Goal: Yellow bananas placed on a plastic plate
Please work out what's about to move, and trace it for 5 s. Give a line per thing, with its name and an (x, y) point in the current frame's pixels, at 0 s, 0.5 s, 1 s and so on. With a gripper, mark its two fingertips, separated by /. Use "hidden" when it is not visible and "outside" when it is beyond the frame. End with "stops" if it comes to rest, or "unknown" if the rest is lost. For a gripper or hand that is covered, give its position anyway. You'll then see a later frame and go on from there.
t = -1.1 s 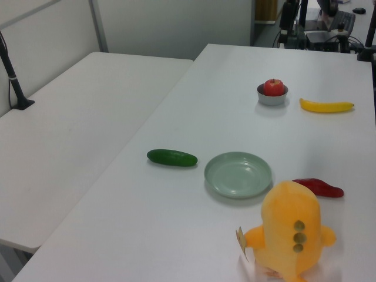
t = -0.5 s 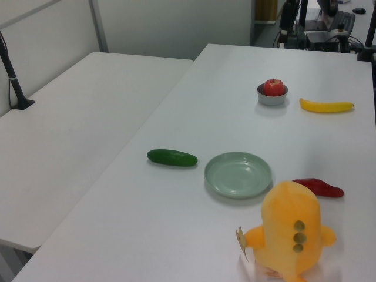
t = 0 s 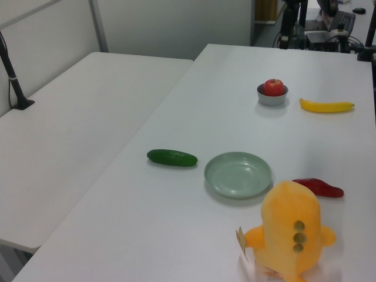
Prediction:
gripper: (287, 39)/(283, 48) (291, 51)/(290, 61) (291, 59)/(289, 70) (291, 77)/(289, 87) (295, 91)/(293, 102) (298, 101)/(296, 113) (301, 104)/(300, 115) (304, 99)/(302, 110) (313, 92)/(310, 103) (319, 98)/(316, 109) (320, 105)/(319, 111)

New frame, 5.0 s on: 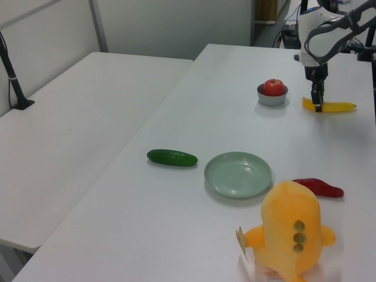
yellow banana: (328, 107) (325, 102) (313, 88) (291, 81) (266, 97) (248, 123) (237, 152) (234, 172) (235, 178) stops
gripper: (320, 105)/(319, 111) (319, 105)/(318, 108) (307, 87)/(305, 90) (285, 76)/(284, 79) (261, 92)/(260, 95) (240, 120)/(239, 124) (228, 149)/(227, 153) (226, 166)/(225, 171) (228, 157)/(225, 171) (254, 93)/(250, 103) (294, 41)/(287, 47)

